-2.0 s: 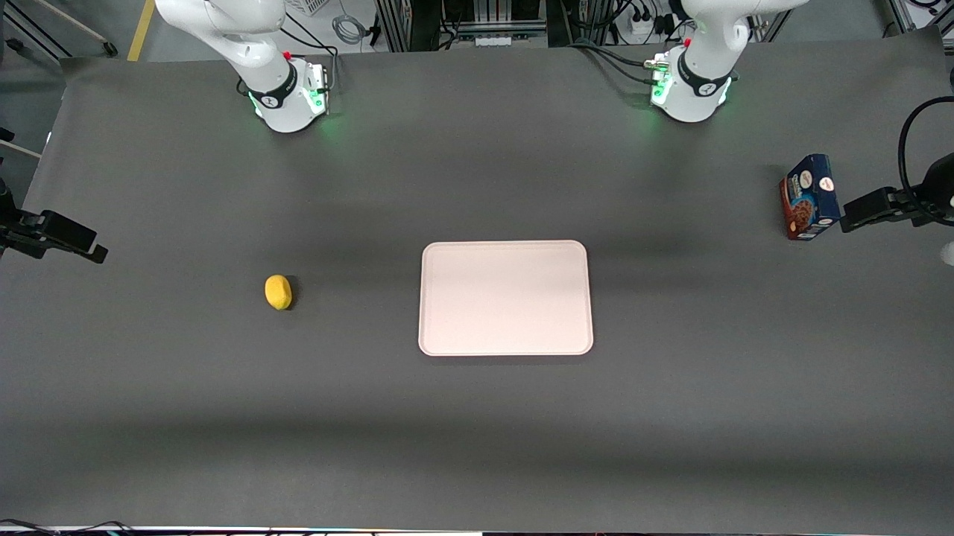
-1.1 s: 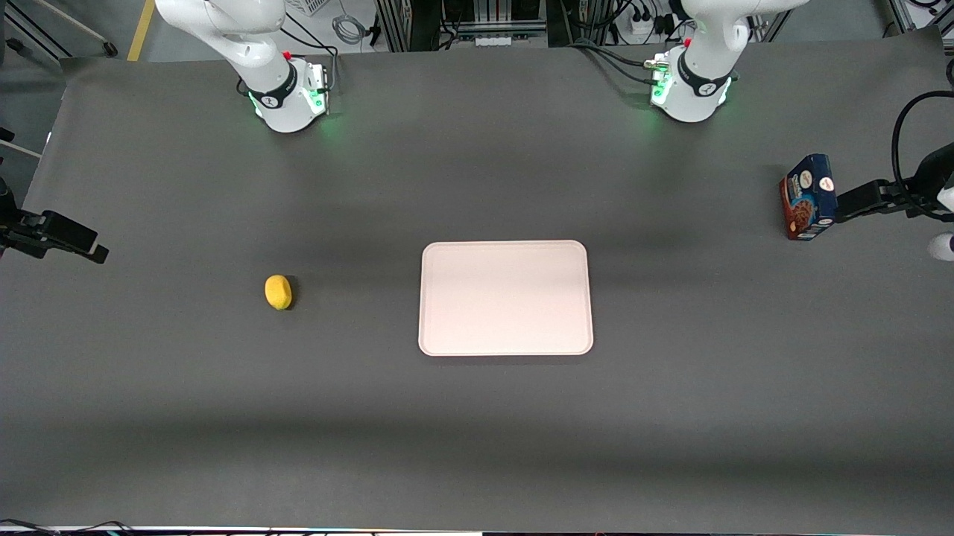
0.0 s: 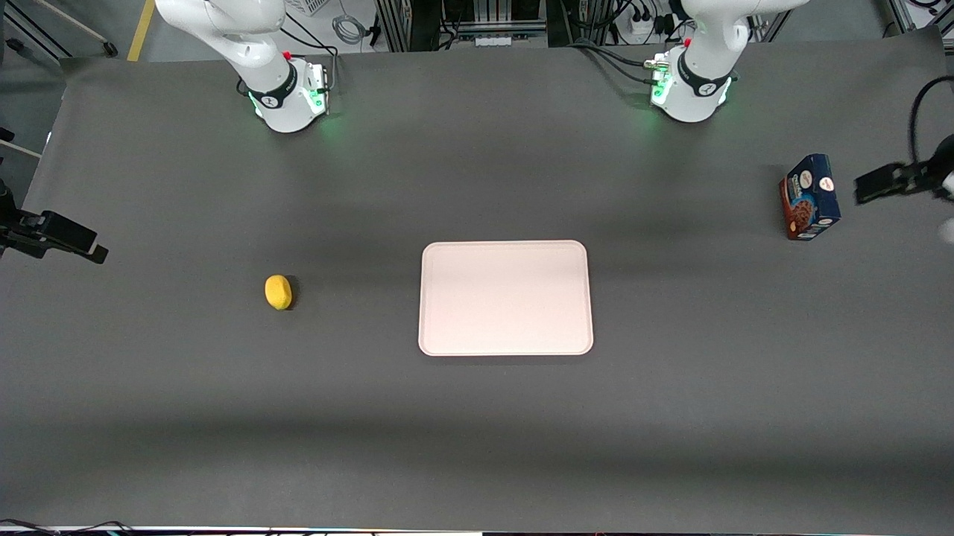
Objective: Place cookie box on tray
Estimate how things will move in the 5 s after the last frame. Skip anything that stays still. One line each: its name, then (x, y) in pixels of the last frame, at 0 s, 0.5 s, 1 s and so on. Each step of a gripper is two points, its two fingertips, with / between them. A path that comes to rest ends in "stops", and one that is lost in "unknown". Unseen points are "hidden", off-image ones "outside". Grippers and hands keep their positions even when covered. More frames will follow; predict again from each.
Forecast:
blue cookie box: (809, 197) (809, 197) (809, 197) (809, 197) (809, 197) (809, 197) (813, 197) (844, 195) (927, 160) (850, 178) (666, 229)
right gripper: (857, 201)/(856, 180) (939, 158)/(944, 134) (863, 185)/(864, 164) (822, 194)/(823, 176) (808, 190)/(811, 174) (804, 187)/(810, 171) (811, 186)/(817, 171) (847, 182)/(854, 167) outside (857, 165)/(863, 145) (668, 224)/(678, 214)

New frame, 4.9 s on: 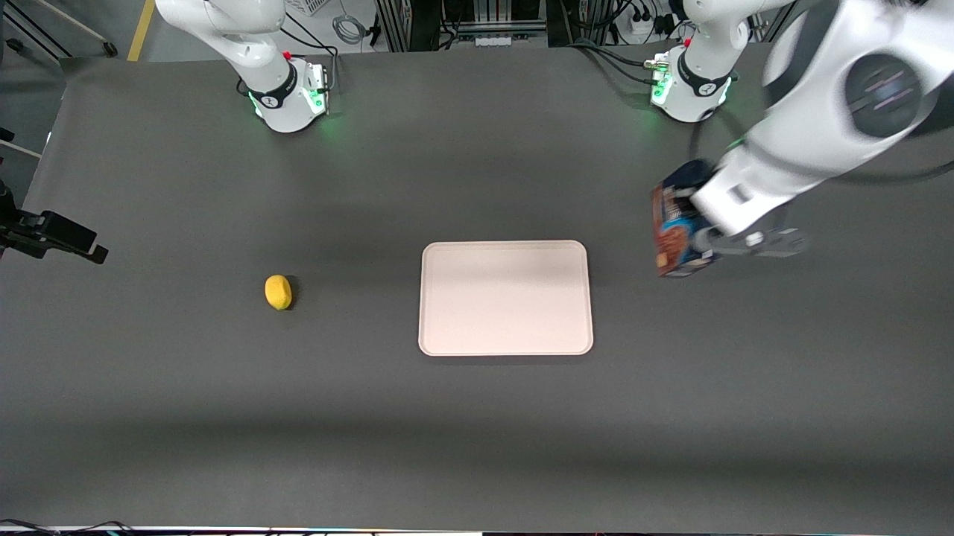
blue cookie box: (686, 219) (587, 268) (573, 291) (578, 297) stops
right gripper: (689, 213)/(698, 201) (583, 270)/(599, 266) (567, 292)/(584, 290) (570, 298)/(587, 297) (579, 298)/(598, 296) (650, 267)/(657, 255) (721, 204)/(718, 184) (745, 167)/(742, 144) (760, 168)/(757, 146) (814, 164)/(815, 140) (848, 163)/(850, 135)

